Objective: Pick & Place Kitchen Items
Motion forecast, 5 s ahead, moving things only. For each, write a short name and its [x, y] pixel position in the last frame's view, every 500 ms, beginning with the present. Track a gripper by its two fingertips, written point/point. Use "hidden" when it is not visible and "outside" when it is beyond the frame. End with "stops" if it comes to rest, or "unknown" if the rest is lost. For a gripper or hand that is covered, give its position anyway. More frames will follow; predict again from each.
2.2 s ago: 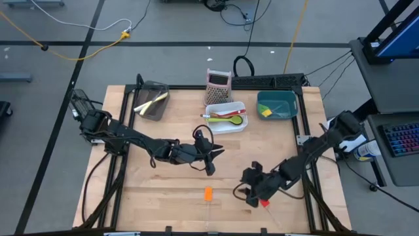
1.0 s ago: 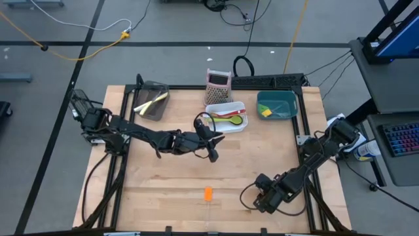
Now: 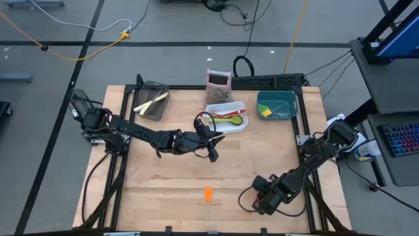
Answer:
robot's left gripper: [223, 133]/[225, 136] [223, 133]/[225, 136] [223, 133]/[225, 136] [223, 133]/[225, 136] [223, 135]/[225, 138] [223, 136]/[225, 139] [223, 137]/[225, 140] [223, 140]/[224, 143] [223, 146]/[224, 149] stops
robot's right gripper: [259, 198]/[259, 197] [258, 197]/[258, 197] [259, 208]/[260, 201] [257, 205]/[258, 196] [262, 198]/[262, 196] [257, 193]/[257, 193] [254, 177]/[254, 176] [257, 153]/[257, 152] [260, 128]/[260, 127] [262, 114]/[262, 114] [264, 110]/[264, 109]

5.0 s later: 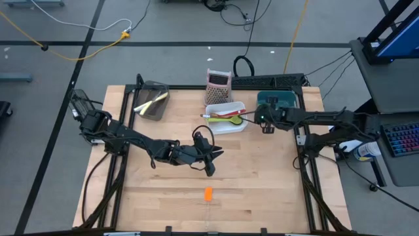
robot's left gripper: [222, 148]/[224, 151] [222, 148]/[224, 151] [222, 148]/[224, 151] [222, 148]/[224, 151] [222, 147]/[224, 150] [222, 147]/[224, 150] [219, 159]/[220, 162] [218, 165]/[219, 168] [212, 174]/[214, 177] [198, 188]/[200, 190] [201, 183]/[203, 186]
robot's right gripper: [264, 110]/[264, 109] [261, 111]/[261, 111] [263, 111]/[263, 108] [260, 111]/[263, 103] [262, 104]/[266, 96] [248, 124]/[251, 115] [243, 156]/[243, 146] [246, 160]/[244, 150] stops

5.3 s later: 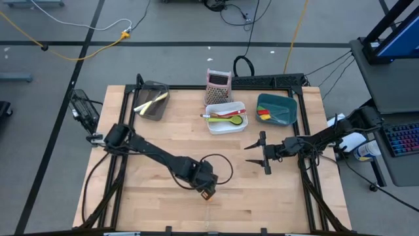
orange silicone brush with clear handle: [208, 207] [208, 207] [208, 207] [208, 207] [208, 207] [211, 199] [218, 178] [225, 163] [230, 158] stops
robot's left gripper: [202, 183]/[204, 185] [207, 189]/[210, 194] [206, 187]/[214, 193] [207, 190]/[213, 195] [208, 190]/[209, 191] [212, 186]/[212, 186] [219, 165]/[219, 165] [234, 154]/[234, 154] [241, 149]/[241, 149] stops
robot's right gripper: [245, 160]/[244, 149] [245, 160]/[244, 149] [245, 160]/[244, 150] [245, 160]/[244, 150] [245, 160]/[244, 150] [245, 160]/[244, 150] [245, 158]/[244, 148] [244, 158]/[243, 148] [242, 158]/[241, 148] [233, 162]/[232, 153] [234, 158]/[233, 153]

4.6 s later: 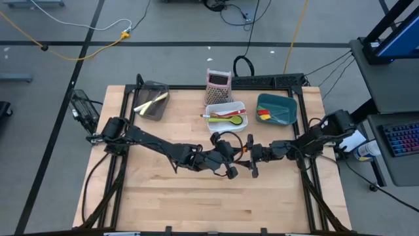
orange silicone brush with clear handle: [232, 156] [232, 156] [234, 155] [248, 149] [260, 136] [271, 126] [278, 121] [279, 117] [278, 116] stops
robot's left gripper: [242, 149]/[242, 149] [240, 149]/[240, 149] [239, 148]/[239, 149] [234, 149]/[235, 151] [233, 149]/[234, 151] [233, 148]/[234, 149] [233, 147]/[234, 148] stops
robot's right gripper: [232, 161]/[232, 153] [234, 156]/[233, 153] [233, 154]/[233, 153] [235, 151]/[235, 151] [248, 132]/[248, 132] [266, 115]/[266, 115] [273, 111]/[273, 111] [272, 109]/[273, 109] [272, 108]/[272, 108] [274, 106]/[274, 106] [272, 107]/[276, 105]

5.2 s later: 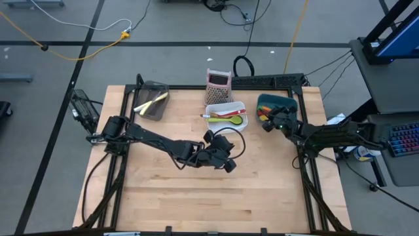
robot's left gripper: [233, 144]/[235, 145] [233, 144]/[235, 145] [233, 144]/[235, 145] [233, 144]/[235, 145] [233, 144]/[235, 145] [233, 144]/[235, 145] [234, 147]/[235, 148] [233, 145]/[234, 146] [223, 140]/[224, 141] [199, 136]/[200, 138] [186, 130]/[187, 132]
robot's right gripper: [270, 109]/[275, 105] [269, 110]/[275, 105] [264, 115]/[269, 109] [269, 109]/[276, 104] [269, 109]/[276, 104] [267, 108]/[273, 103] [254, 114]/[259, 107] [247, 131]/[248, 126] [247, 134]/[247, 134] [247, 141]/[247, 140] [247, 141]/[247, 141]

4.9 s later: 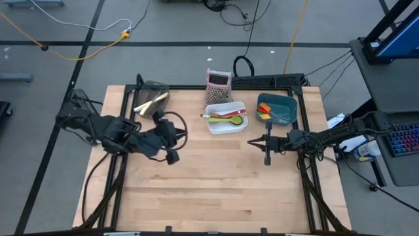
robot's left gripper: [188, 131]/[189, 133] [167, 124]/[168, 126] [165, 134]/[166, 136] [162, 132]/[162, 133] [165, 136]/[165, 138] [166, 136]/[166, 138] [166, 136]/[166, 138] [167, 138]/[167, 139] [167, 139]/[167, 140] [164, 137]/[165, 138] [163, 137]/[163, 138]
robot's right gripper: [247, 141]/[247, 141] [247, 141]/[247, 141] [247, 142]/[247, 142] [247, 142]/[247, 142] [247, 141]/[247, 141] [253, 129]/[253, 129] [259, 128]/[259, 128] [262, 135]/[262, 135] [266, 135]/[266, 134] stops

